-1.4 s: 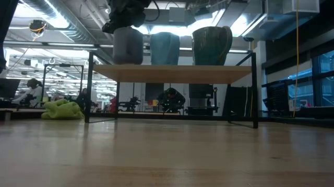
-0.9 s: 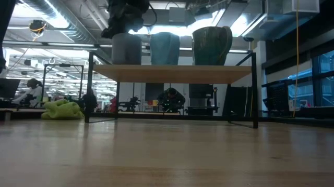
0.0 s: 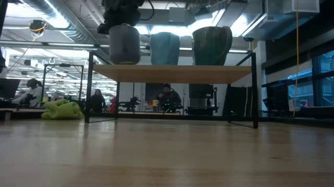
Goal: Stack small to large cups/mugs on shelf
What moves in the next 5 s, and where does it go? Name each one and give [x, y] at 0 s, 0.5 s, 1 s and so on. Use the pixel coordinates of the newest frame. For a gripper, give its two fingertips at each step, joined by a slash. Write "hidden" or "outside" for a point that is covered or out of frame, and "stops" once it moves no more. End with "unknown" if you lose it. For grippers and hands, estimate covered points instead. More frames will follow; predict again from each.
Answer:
robot's left gripper: [120, 45]/[121, 45] [120, 47]/[120, 46] [122, 46]/[124, 45] [122, 38]/[124, 37] outside outside outside outside outside outside outside
robot's right gripper: outside outside outside outside outside outside outside [291, 27]/[288, 37] outside outside outside

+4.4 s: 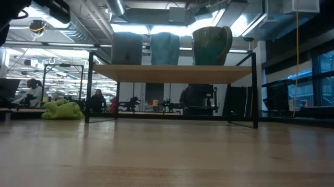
robot's left gripper: outside outside outside outside [67, 4]/outside [34, 106]/[27, 104] stops
robot's right gripper: outside outside outside [286, 6]/[277, 16] [284, 32]/[276, 40] [284, 37]/[276, 44] stops

